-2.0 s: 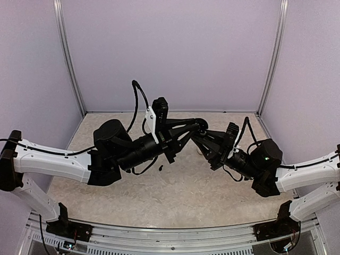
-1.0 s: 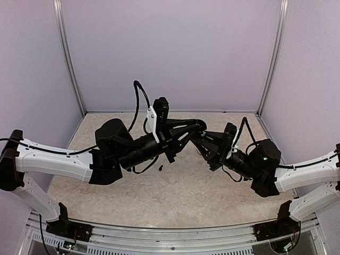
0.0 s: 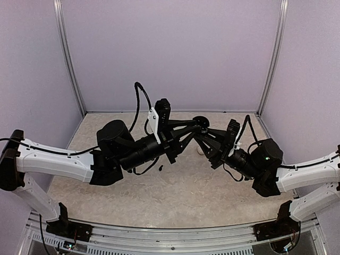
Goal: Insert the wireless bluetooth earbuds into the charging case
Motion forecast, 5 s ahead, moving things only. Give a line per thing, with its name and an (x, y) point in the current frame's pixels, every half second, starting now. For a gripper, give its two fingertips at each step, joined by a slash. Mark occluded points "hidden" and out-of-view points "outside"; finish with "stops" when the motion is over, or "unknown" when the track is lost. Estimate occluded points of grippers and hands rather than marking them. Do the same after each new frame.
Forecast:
black charging case: (201, 125) (200, 125) (200, 126) (202, 129) (201, 143) (197, 156) (194, 160) (191, 164) (192, 160) (193, 158) (194, 155)
robot's left gripper: (195, 123)/(199, 128) (196, 123)/(200, 128) (194, 124)/(201, 132) (181, 120)/(198, 146) (163, 120)/(178, 147) (178, 136)/(187, 168) (182, 141)/(190, 171) (185, 142)/(192, 172) (185, 141)/(193, 171) (179, 135)/(190, 163) (179, 140)/(188, 164)
robot's right gripper: (194, 134)/(198, 129) (194, 135)/(197, 130) (193, 136)/(197, 131) (196, 138)/(199, 132) (198, 152)/(199, 146) (194, 173)/(193, 166) (192, 177)/(191, 170) (190, 177)/(188, 171) (188, 174)/(187, 168) (191, 170)/(191, 164) (192, 166)/(192, 160)

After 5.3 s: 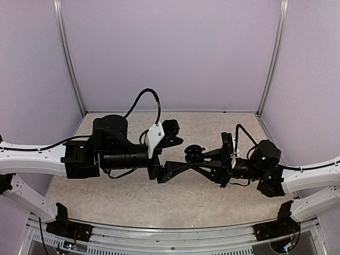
black charging case: (194, 154) (194, 155) (194, 154) (195, 154) (194, 155) (194, 156) (194, 156) (197, 154) (201, 149) (199, 150) (197, 151)
robot's left gripper: (182, 142)/(191, 166) (184, 142)/(192, 161) (186, 145)/(191, 159) (187, 147)/(191, 159) (186, 148)/(190, 161) (186, 148)/(190, 161) (185, 147)/(190, 161) (184, 143)/(190, 159) (173, 128)/(181, 140) (187, 140)/(191, 150) (190, 150)/(192, 159)
robot's right gripper: (192, 165)/(192, 159) (192, 166)/(192, 160) (192, 166)/(192, 160) (192, 166)/(192, 160) (191, 168)/(191, 162) (192, 169)/(191, 163) (192, 169)/(192, 163) (193, 167)/(193, 161) (198, 158)/(199, 152) (196, 161)/(197, 155) (194, 162)/(196, 156)

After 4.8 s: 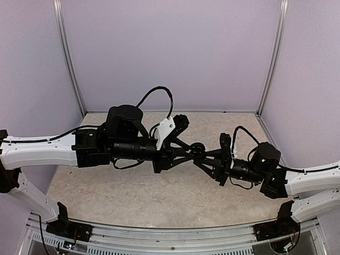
black charging case: (198, 151) (195, 153) (193, 156) (191, 164) (188, 175) (188, 185) (188, 187) (187, 187) (186, 185) (187, 183) (189, 181)
robot's left gripper: (189, 149)/(192, 157) (191, 150)/(193, 158) (190, 156)/(191, 161) (188, 160)/(189, 165) (186, 172)/(186, 177) (185, 180)/(184, 185) (184, 175)/(181, 188) (183, 171)/(181, 187) (182, 169)/(181, 185) (185, 162)/(186, 178) (188, 157)/(190, 175)
robot's right gripper: (195, 161)/(196, 156) (193, 163)/(194, 158) (191, 166)/(192, 161) (190, 172)/(190, 167) (188, 185)/(187, 180) (189, 195)/(187, 190) (189, 197)/(187, 192) (189, 196)/(186, 191) (188, 196)/(186, 191) (188, 194)/(185, 190) (191, 191)/(188, 186)

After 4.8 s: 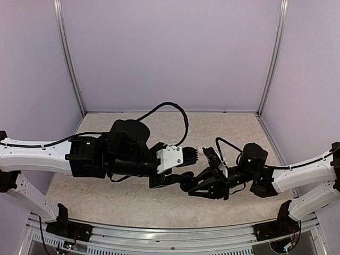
black charging case: (188, 182) (192, 178) (194, 176) (194, 174) (192, 172) (192, 172) (197, 166) (207, 157) (211, 156) stops
robot's left gripper: (187, 160)/(189, 177) (186, 155)/(189, 173) (181, 154)/(185, 175) (185, 155)/(188, 178) (192, 154)/(196, 176) (194, 151)/(200, 171) (181, 142)/(189, 171) (161, 137)/(172, 144) (152, 163)/(161, 168) (156, 164)/(163, 167) (155, 168)/(160, 170)
robot's right gripper: (189, 193)/(187, 188) (193, 190)/(191, 185) (195, 188)/(193, 182) (194, 186)/(192, 180) (192, 183)/(191, 178) (191, 183)/(190, 178) (195, 177)/(194, 172) (205, 166)/(206, 160) (209, 166)/(210, 161) stops

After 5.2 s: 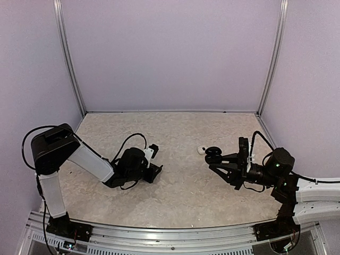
black charging case: (213, 155) (211, 158) (209, 161) (204, 166) (193, 172) (187, 177) (184, 180) stops
black earbud: (160, 167) (163, 163) (166, 158) (168, 155) hidden hidden hidden hidden hidden hidden hidden
robot's left gripper: (156, 167)/(160, 170) (159, 168)/(160, 169) (161, 161)/(162, 161) (163, 161)/(163, 161) (168, 169)/(168, 169) (173, 175)/(173, 175) (174, 177)/(174, 177) stops
robot's right gripper: (210, 165)/(212, 160) (211, 165)/(212, 160) (211, 165)/(212, 161) (203, 177)/(203, 173) (194, 181)/(194, 178) (187, 187)/(187, 184) (185, 190)/(185, 187) stops

